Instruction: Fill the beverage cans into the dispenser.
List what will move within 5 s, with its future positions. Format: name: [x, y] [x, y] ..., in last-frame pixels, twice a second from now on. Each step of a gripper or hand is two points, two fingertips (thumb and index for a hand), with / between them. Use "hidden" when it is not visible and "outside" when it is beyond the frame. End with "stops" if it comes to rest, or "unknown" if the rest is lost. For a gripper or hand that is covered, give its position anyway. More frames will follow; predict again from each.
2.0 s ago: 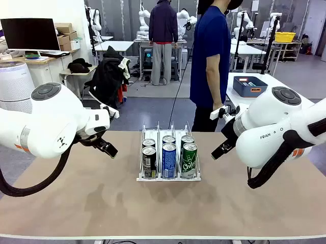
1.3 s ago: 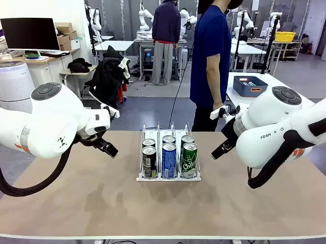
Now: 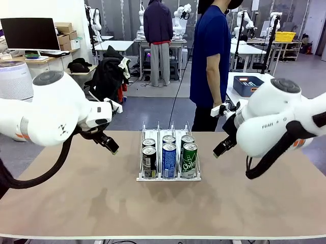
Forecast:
robot's left gripper: [115, 153]/[99, 143] [113, 140]/[102, 130] [102, 129]/[94, 118] [103, 130]/[96, 119] [98, 113]/[97, 106] [93, 109]/[93, 102] [86, 91]/[89, 86] [83, 66]/[82, 57] [86, 64]/[82, 53] [85, 62]/[81, 51] [89, 49]/[82, 41]
robot's right gripper: [231, 146]/[216, 156] [229, 132]/[218, 140] [235, 116]/[226, 122] [233, 118]/[225, 125] [236, 104]/[229, 108] [236, 101]/[228, 105] [240, 82]/[234, 85] [250, 55]/[246, 57] [253, 42]/[248, 46] [253, 44]/[248, 47] [256, 40]/[251, 42]

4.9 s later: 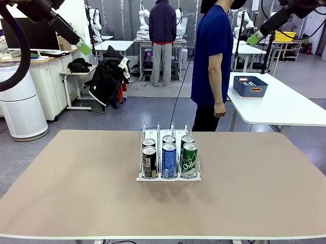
hand on the left: [225, 113]/[222, 116] [225, 113]/[222, 116] [224, 113]/[221, 116] [224, 113]/[221, 116] [224, 113]/[221, 116] [224, 113]/[221, 116] [224, 113]/[221, 116] [224, 113]/[221, 116] [224, 113]/[221, 116] [225, 112]/[222, 115] [258, 86]/[261, 90]
robot's left gripper: [89, 52]/[82, 44] [90, 43]/[82, 36] stops
robot's right gripper: [255, 41]/[250, 44] [265, 30]/[257, 31] [268, 26]/[260, 28] stops

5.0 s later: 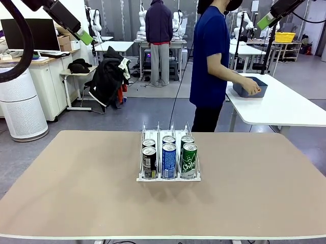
blue Pocari Sweat can: hidden hidden hidden [235, 76] hidden hidden [165, 85] [165, 87] [166, 90] [169, 88] hidden
gray-blue plastic basket: [250, 86] [250, 86] [247, 78] [242, 77] [221, 83] [187, 85] [169, 87] [166, 90] [168, 94] [171, 92] [175, 86]
hand on the left: [258, 86]/[261, 90] [255, 84]/[257, 91] [247, 74]/[249, 81] [230, 72]/[232, 79] [201, 74]/[203, 83] [161, 75]/[161, 84] [141, 78]/[139, 85] [137, 82]/[134, 88] [138, 85]/[135, 91] [142, 82]/[139, 90] [163, 75]/[161, 81]
hand on the right: [238, 75]/[241, 76] [242, 77]/[246, 77] [244, 69]/[248, 69] [248, 68]/[252, 69] [238, 75]/[242, 75] [212, 76]/[218, 80] [197, 78]/[202, 83] [194, 81]/[198, 86] [197, 83]/[201, 88] [197, 80]/[203, 88] [200, 74]/[207, 85]

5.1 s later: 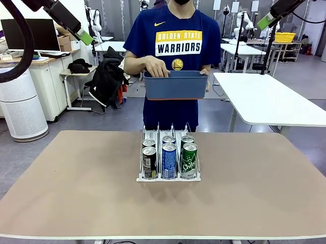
blue Pocari Sweat can: hidden [169, 80] [145, 75] [121, 70] [106, 68] stops
hand on the left: [169, 73]/[167, 78] [164, 74]/[164, 79] [146, 70]/[140, 77] [128, 66]/[115, 75] [117, 64]/[100, 74] [116, 65]/[99, 74] [116, 65]/[98, 75] stops
robot's left gripper: [90, 42]/[82, 37] [90, 42]/[82, 37] [90, 42]/[82, 37] [90, 42]/[82, 37] [90, 42]/[82, 37] [90, 42]/[82, 37] [90, 42]/[82, 37] [90, 42]/[82, 37] [89, 44]/[81, 39] [91, 52]/[83, 45] [93, 64]/[83, 54]

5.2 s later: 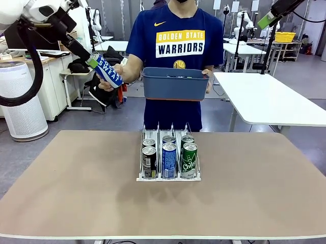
hand on the left: [117, 67]/[100, 76] [113, 65]/[97, 78] [113, 65]/[97, 78] [116, 65]/[99, 77] [116, 65]/[99, 77] [116, 65]/[99, 77] [117, 66]/[99, 77] [117, 66]/[99, 77] [117, 66]/[99, 77] [126, 66]/[118, 82] [135, 67]/[136, 87]
robot's left gripper: [95, 65]/[85, 56] [101, 65]/[91, 57] [103, 67]/[94, 59] [103, 66]/[96, 61] stops

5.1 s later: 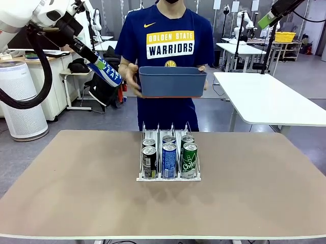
blue Pocari Sweat can: [105, 70] [105, 70] [104, 71] [117, 93] [124, 106] [129, 113] [139, 125] [147, 132] [155, 140] [164, 149] [170, 156]
hand on the left: [137, 68]/[140, 88] [144, 67]/[143, 85] [145, 65]/[144, 83] [145, 65]/[144, 83] [145, 65]/[144, 83] [145, 65]/[145, 83] [146, 65]/[145, 83] outside outside outside outside
robot's left gripper: [103, 67]/[97, 62] [103, 67]/[97, 62] [103, 68]/[97, 63] [116, 89]/[107, 84] [128, 101]/[120, 97] [130, 107]/[120, 103] [148, 124]/[134, 120] [166, 138]/[151, 134] [164, 137]/[149, 134] [175, 142]/[159, 137] [182, 156]/[165, 149]

